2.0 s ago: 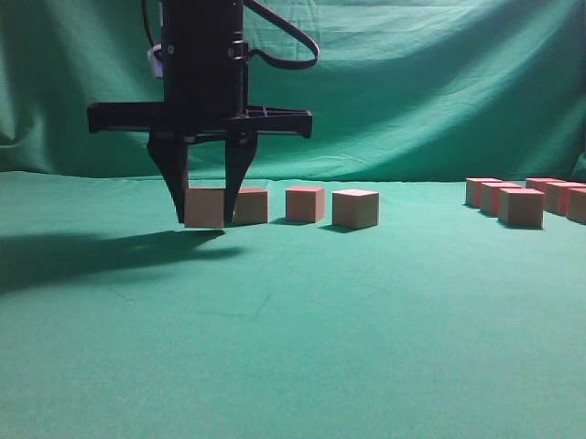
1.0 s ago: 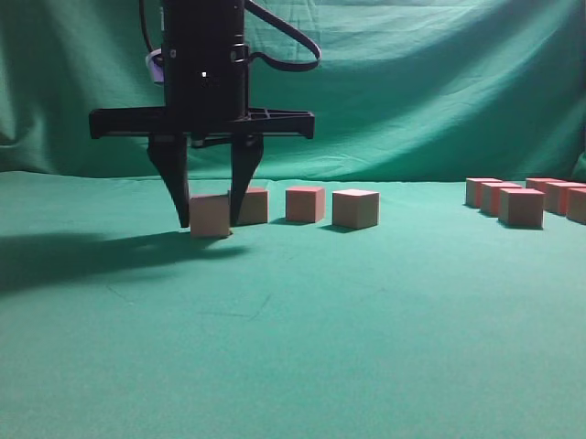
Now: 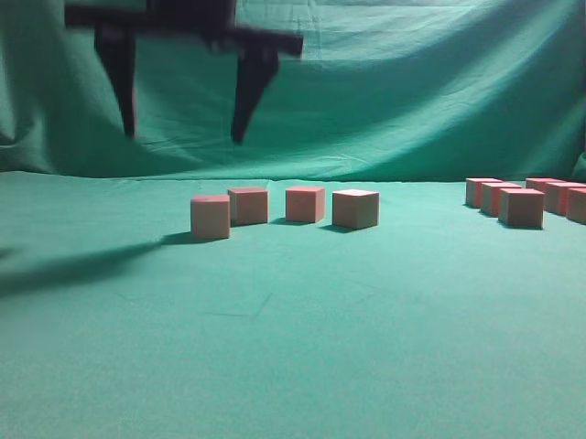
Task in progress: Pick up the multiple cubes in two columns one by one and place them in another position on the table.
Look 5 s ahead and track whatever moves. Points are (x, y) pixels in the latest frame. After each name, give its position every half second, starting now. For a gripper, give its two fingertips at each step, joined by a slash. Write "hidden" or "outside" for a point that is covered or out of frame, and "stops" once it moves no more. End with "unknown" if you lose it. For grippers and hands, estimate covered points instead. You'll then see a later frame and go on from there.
pink cube: (520, 208) (520, 208) (520, 208) (520, 208) (517, 207) (512, 207) (500, 201) (422, 134) (346, 114) (274, 195) (231, 228)
black gripper: (130, 137)/(237, 142) outside outside (508, 94)/(578, 92) (486, 137)/(561, 135) (486, 176)/(545, 174) (480, 206)/(523, 205) (400, 139)/(446, 133) (322, 121)/(370, 110) (249, 203)/(296, 193) (207, 237)/(252, 227)

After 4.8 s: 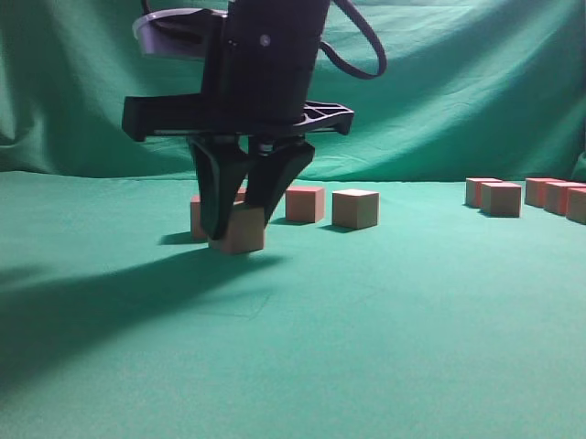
pink cube: (237, 229) (225, 226) (228, 225) (230, 225) stops
black gripper: (213, 239)/(258, 228) (203, 236)/(247, 225) (205, 238)/(253, 224) (204, 246)/(267, 224) (204, 253)/(282, 224) (203, 258)/(291, 224) outside outside outside (584, 140)/(584, 138) (569, 209)/(584, 207)

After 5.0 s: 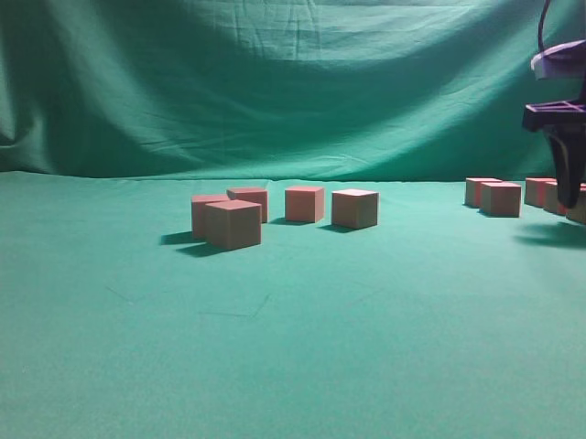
pink cube: (583, 206) hidden hidden hidden (309, 68) (291, 181) (286, 231) (276, 232) (277, 230) stops
black gripper: (569, 208)/(584, 206) (578, 219)/(584, 216) (505, 187)/(519, 183) (400, 139)/(425, 132) (295, 91)/(331, 82) (283, 208)/(308, 197) (279, 259)/(301, 243) (269, 259)/(292, 243) (269, 258)/(293, 243) (265, 260)/(298, 238) (258, 263)/(308, 227)

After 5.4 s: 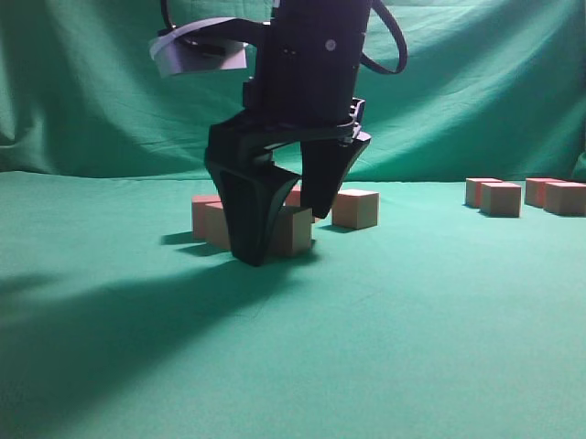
pink cube: (500, 199) (500, 199) (500, 199) (500, 199) (500, 199) (500, 199) (500, 199) (513, 173) (499, 110) (415, 61) (340, 117)
black gripper: (251, 265)/(317, 218) (278, 165)/(336, 132) (345, 93)/(406, 71) (473, 63)/(552, 47) (472, 117)/(552, 110) (460, 173)/(536, 170) (467, 203)/(523, 200) (488, 184)/(532, 180) (477, 125)/(521, 119) (387, 81)/(443, 72) (308, 139)/(369, 134)

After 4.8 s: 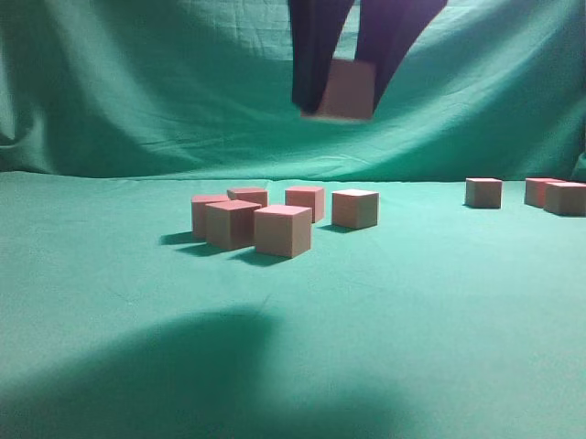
pink cube: (339, 90) (341, 157) (343, 225) (345, 231) (346, 237) (347, 243) stops
black gripper: (307, 112)/(369, 108) (311, 180)/(369, 174) (315, 249)/(368, 240) (305, 229)/(375, 216) (296, 210)/(381, 192) (286, 190)/(388, 168) outside (554, 123)/(584, 121) (534, 170)/(584, 168) (536, 206)/(584, 204) (558, 204)/(584, 202)

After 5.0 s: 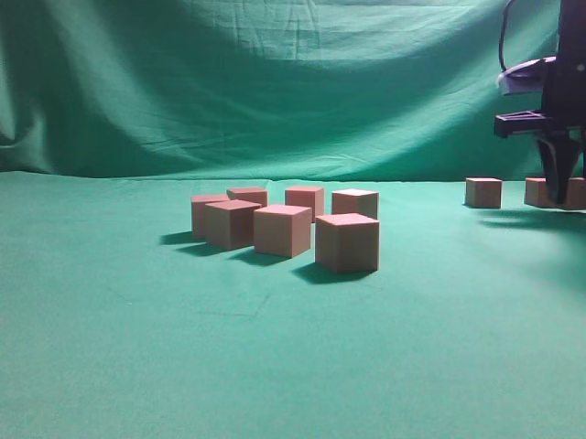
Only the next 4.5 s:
pink cube: (572, 194) (540, 51) (448, 28) (365, 123) (341, 209) (343, 236) (350, 227) (352, 218) (349, 232) (346, 253)
black gripper: (558, 204)/(584, 202) outside (374, 59)/(434, 49) (340, 141)/(399, 130) (320, 231)/(370, 214) (323, 258)/(370, 238) (330, 249)/(377, 229) (333, 237)/(377, 221) (329, 250)/(373, 233) (326, 272)/(371, 253)

